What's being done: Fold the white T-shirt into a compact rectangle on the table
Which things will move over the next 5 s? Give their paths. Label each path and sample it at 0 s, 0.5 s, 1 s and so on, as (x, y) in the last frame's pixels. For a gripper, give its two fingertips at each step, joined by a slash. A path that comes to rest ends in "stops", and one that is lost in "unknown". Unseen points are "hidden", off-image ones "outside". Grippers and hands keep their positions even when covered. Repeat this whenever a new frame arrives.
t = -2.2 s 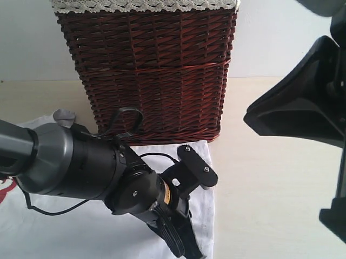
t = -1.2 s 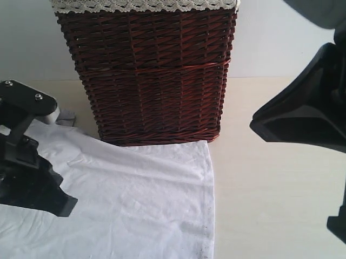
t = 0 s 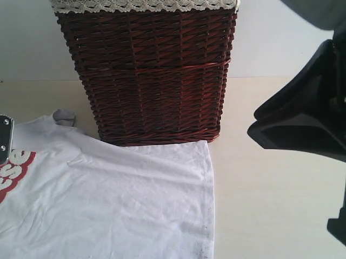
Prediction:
white T-shirt with red lettering: (99, 196) (99, 196) (99, 196) (98, 196) (91, 195) stops
robot's right gripper: (258, 140)/(264, 123) (258, 140)/(264, 124) (258, 142)/(264, 125) (257, 145)/(263, 128) (257, 145)/(263, 128) (258, 150)/(264, 133) (260, 146)/(266, 129) (264, 161)/(270, 144) (258, 156)/(264, 139) stops

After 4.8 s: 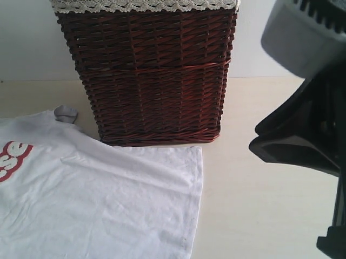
white T-shirt with red lettering: (91, 195) (91, 195) (88, 194) (84, 194) stops
robot's left gripper: outside outside outside outside outside (9, 82)/(23, 120) outside outside outside outside outside
robot's right gripper: (259, 154)/(265, 138) (259, 156)/(265, 140) (257, 155)/(263, 139) (257, 156)/(263, 139) (254, 162)/(259, 145) (241, 171)/(247, 154) (240, 169)/(246, 152) (239, 168)/(245, 151) (238, 169)/(244, 152) stops

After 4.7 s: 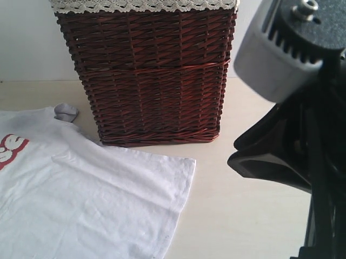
robot's right gripper: (237, 170)/(243, 153) (237, 170)/(243, 153) (237, 170)/(243, 153) (237, 170)/(243, 153) (237, 170)/(243, 153) (237, 170)/(243, 153) (237, 170)/(243, 153) (247, 131)/(250, 113) (177, 131)/(184, 113) outside/(150, 204) outside

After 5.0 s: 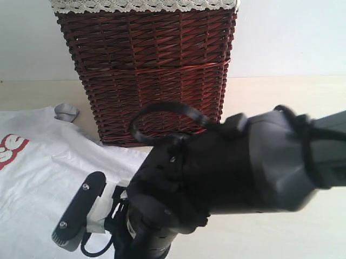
white T-shirt with red lettering: (82, 193) (82, 193) (82, 193) (90, 194) (104, 195) (107, 195) (107, 195) (111, 196) stops
robot's right gripper: outside (167, 257)/(167, 257) (144, 234)/(144, 234) outside outside (140, 242)/(140, 241) outside outside (169, 230)/(169, 229) (141, 151)/(141, 151) (188, 193)/(188, 193)

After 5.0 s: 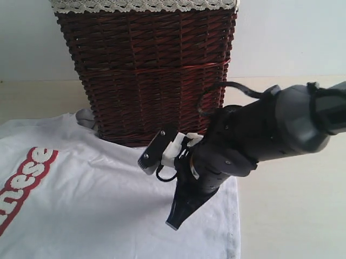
robot's right gripper: (188, 193)/(188, 193) (189, 190)/(189, 189) (189, 173)/(190, 171) (230, 258)/(237, 213) outside/(225, 221) outside/(227, 217) (220, 244)/(221, 230) (222, 220)/(222, 217) (217, 256)/(219, 210) (218, 254)/(221, 229) (220, 242)/(220, 240)

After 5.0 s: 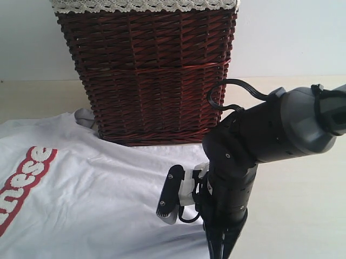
robot's left gripper: outside outside outside outside outside outside outside outside outside outside outside/(13, 116)

